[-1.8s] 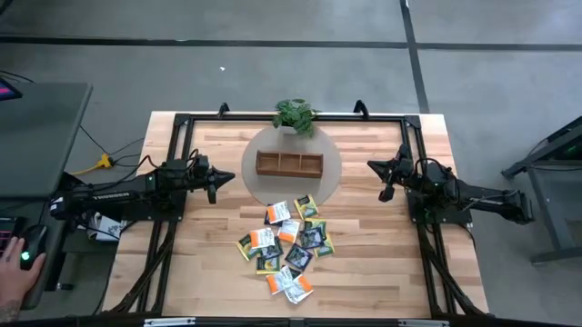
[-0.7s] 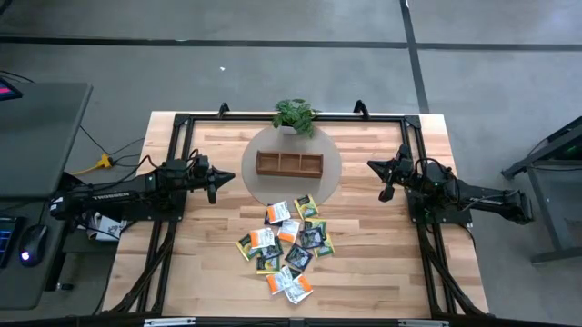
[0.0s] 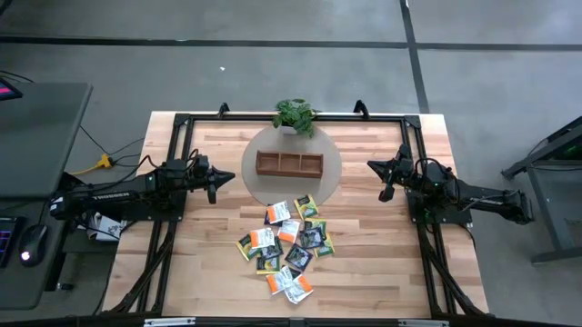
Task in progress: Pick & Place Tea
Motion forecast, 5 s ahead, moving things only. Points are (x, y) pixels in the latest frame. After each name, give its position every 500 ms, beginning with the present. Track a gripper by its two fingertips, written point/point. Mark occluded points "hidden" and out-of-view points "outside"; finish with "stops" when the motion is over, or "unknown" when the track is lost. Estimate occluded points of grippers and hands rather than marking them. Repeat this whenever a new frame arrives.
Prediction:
robot's left gripper: (235, 176)/(235, 176) (236, 179)/(236, 179) (236, 178)/(236, 178) (251, 182)/(251, 182) (256, 185)/(256, 185) (247, 179)/(247, 179) (246, 179)/(246, 179) (246, 179)/(246, 179) (246, 180)/(246, 180) (241, 152)/(241, 152) (242, 154)/(242, 154)
robot's right gripper: (367, 163)/(367, 162) (367, 163)/(367, 162) (367, 163)/(367, 162) (367, 163)/(367, 162) (367, 163)/(367, 162) (367, 163)/(367, 162) (367, 161)/(368, 160) (367, 162)/(367, 161) (365, 163)/(366, 162) (349, 166)/(349, 166) (326, 175)/(326, 174)

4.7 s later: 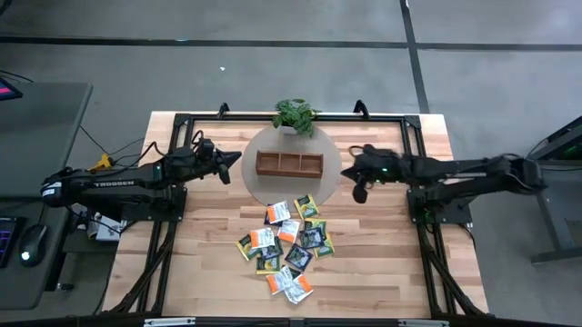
robot's left gripper: (242, 153)/(242, 153) (243, 160)/(243, 160) (241, 197)/(241, 197) (243, 193)/(243, 193) stops
robot's right gripper: (339, 174)/(339, 173) (322, 175)/(322, 175) (320, 177)/(320, 176) (321, 184)/(321, 183) (319, 186)/(319, 185) (311, 192)/(311, 191) (308, 200)/(306, 195) (303, 202)/(301, 189) (305, 205)/(302, 193) (305, 207)/(303, 197) (303, 206)/(302, 199)

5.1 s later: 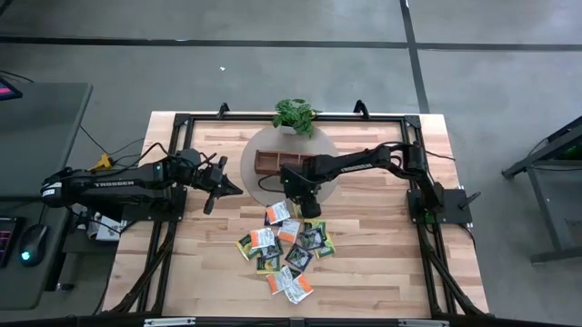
yellow-green tea packet: (304, 206) (302, 206) (300, 204) (299, 191) (298, 171) (304, 164) (312, 157) stops
robot's right gripper: (303, 205)/(302, 199) (303, 204)/(303, 203) (301, 199)/(301, 199) (299, 181)/(299, 181) (303, 162)/(303, 162) (311, 153)/(311, 153) (321, 150)/(321, 150) (316, 153)/(316, 153) (310, 153)/(310, 153) (312, 155)/(312, 155) (312, 158)/(312, 158)

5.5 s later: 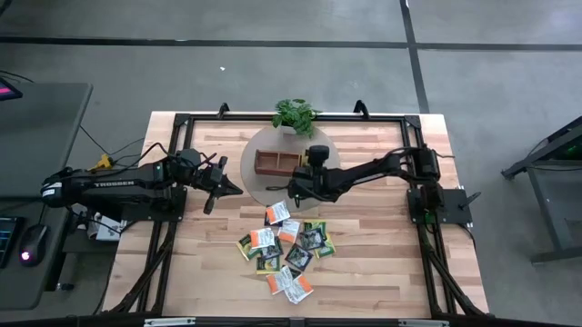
robot's right gripper: (311, 159)/(312, 153) (311, 168)/(312, 161) (315, 200)/(315, 192) (292, 212)/(296, 205) (288, 219)/(293, 214) (289, 213)/(294, 209) (283, 215)/(288, 211) (281, 216)/(286, 213) stops

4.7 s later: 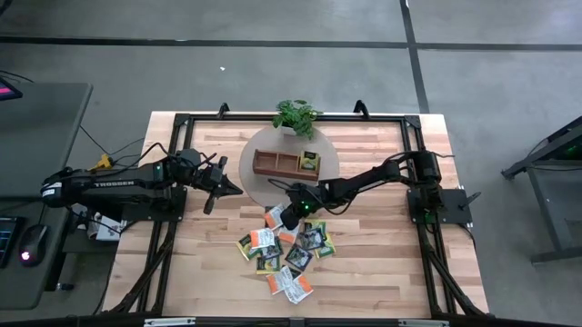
white and orange tea packet: (276, 216) hidden hidden hidden hidden hidden hidden hidden hidden hidden (287, 158)
robot's right gripper: (284, 216)/(284, 216) (284, 214)/(284, 214) (295, 184)/(295, 184) (299, 165)/(299, 165) (291, 152)/(291, 152) (291, 149)/(291, 149) (294, 150)/(294, 150) (294, 153)/(294, 149) (293, 158)/(293, 151) (293, 200)/(294, 192) (294, 222)/(295, 215)

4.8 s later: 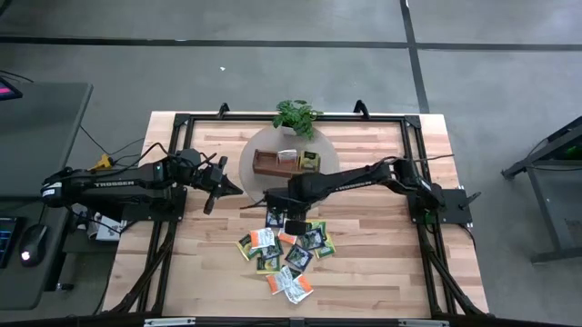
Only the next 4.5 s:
robot's right gripper: (294, 213)/(296, 206) (294, 226)/(296, 219) (294, 228)/(296, 220) (293, 231)/(297, 218) (294, 230)/(297, 218) (293, 231)/(296, 220) (292, 232)/(295, 221) (293, 227)/(294, 223) (293, 225)/(294, 225) (297, 222)/(297, 222)

